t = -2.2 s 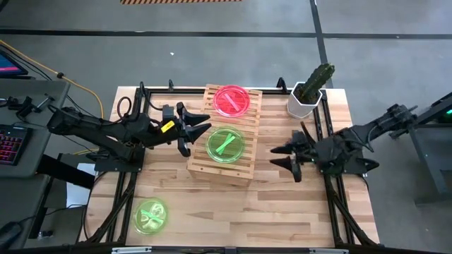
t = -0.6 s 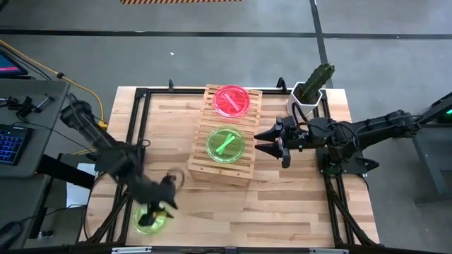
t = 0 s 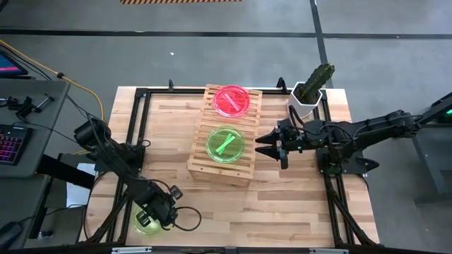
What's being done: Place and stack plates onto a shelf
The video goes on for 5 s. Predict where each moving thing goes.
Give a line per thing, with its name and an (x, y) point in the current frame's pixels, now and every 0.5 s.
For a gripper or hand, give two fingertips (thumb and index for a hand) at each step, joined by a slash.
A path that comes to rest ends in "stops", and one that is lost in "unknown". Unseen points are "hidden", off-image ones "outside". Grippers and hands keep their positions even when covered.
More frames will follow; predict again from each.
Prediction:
translucent green plate: (150, 217) (150, 218) (150, 218) (162, 218) (174, 219) (205, 176) (229, 142) stops
robot's left gripper: (168, 208)/(162, 213) (168, 206)/(162, 210) (168, 206)/(164, 209) (170, 201)/(170, 201) (178, 200)/(178, 200) (208, 171)/(208, 171) (215, 129)/(215, 129) (213, 127)/(213, 127) (213, 125)/(215, 128) (212, 117)/(216, 123) (212, 122)/(213, 129)
robot's right gripper: (256, 149)/(256, 142) (256, 149)/(256, 142) (257, 151)/(257, 143) (257, 151)/(257, 144) (257, 151)/(257, 144) (262, 148)/(262, 141) (267, 146)/(267, 139) (266, 145)/(267, 138) (266, 145)/(267, 138) (266, 145)/(267, 138) (266, 141)/(266, 134)

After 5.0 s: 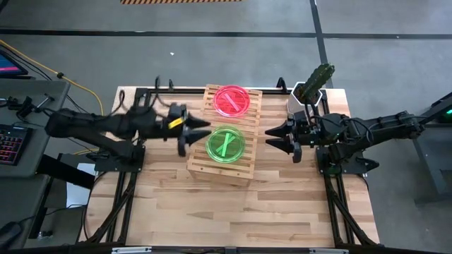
robot's left gripper: (212, 122)/(213, 129) (191, 134)/(191, 135) (179, 136)/(179, 136) (177, 135)/(177, 135) (176, 141)/(176, 141) (176, 145)/(176, 145) stops
robot's right gripper: (266, 141)/(266, 134) (266, 139)/(266, 132) (266, 140)/(266, 133) (268, 142)/(268, 135) (269, 143)/(269, 137) (269, 146)/(269, 140) (273, 149)/(273, 148) (277, 144)/(277, 144) (280, 150)/(280, 150) stops

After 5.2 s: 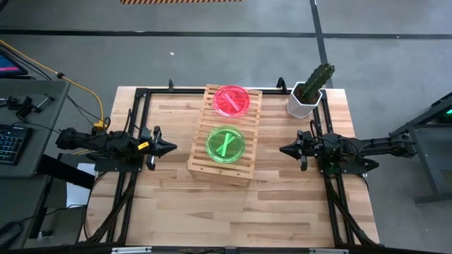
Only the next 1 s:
human hand: outside (1, 234)/(25, 219) (0, 234)/(15, 225)

